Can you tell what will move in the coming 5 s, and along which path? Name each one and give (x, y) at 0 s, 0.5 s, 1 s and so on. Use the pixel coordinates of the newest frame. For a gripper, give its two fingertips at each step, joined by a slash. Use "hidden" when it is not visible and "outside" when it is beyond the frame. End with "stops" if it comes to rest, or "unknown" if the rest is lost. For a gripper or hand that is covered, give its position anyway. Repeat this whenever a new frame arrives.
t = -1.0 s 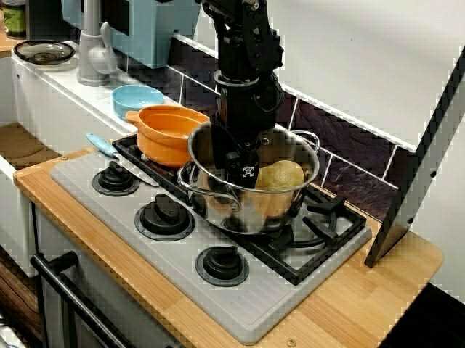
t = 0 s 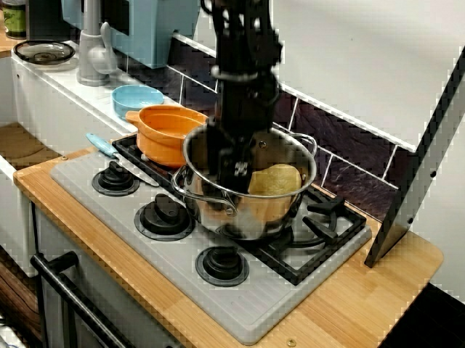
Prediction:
black robot gripper: (217, 174)/(235, 192) (217, 138)/(234, 155) (181, 88)/(196, 101) (139, 91)/(157, 102) (125, 93)/(153, 101) (117, 87)/(143, 98) (104, 90)/(125, 104) (114, 97)/(115, 112) (135, 109)/(113, 122) (137, 105)/(111, 114) (139, 102)/(109, 107)

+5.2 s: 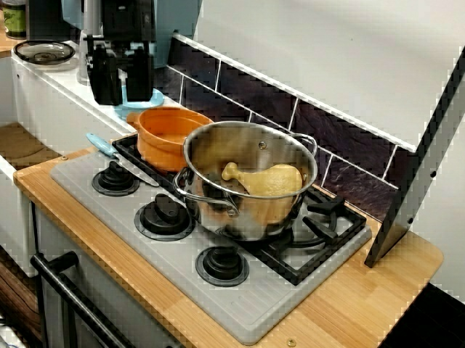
knife with blue handle: (121, 159) (121, 159) (121, 159) (121, 159) (121, 159) (121, 159) (120, 160) (120, 161) (119, 162) (120, 161) (104, 153)
black robot gripper: (139, 100)/(108, 104) (127, 107)/(97, 114) (120, 113)/(92, 123) (119, 122)/(93, 132) (116, 131)/(89, 141) (111, 137)/(83, 147) (107, 141)/(80, 151) (102, 145)/(81, 153) (100, 148)/(84, 153) (100, 145)/(83, 151) (102, 117)/(86, 122)

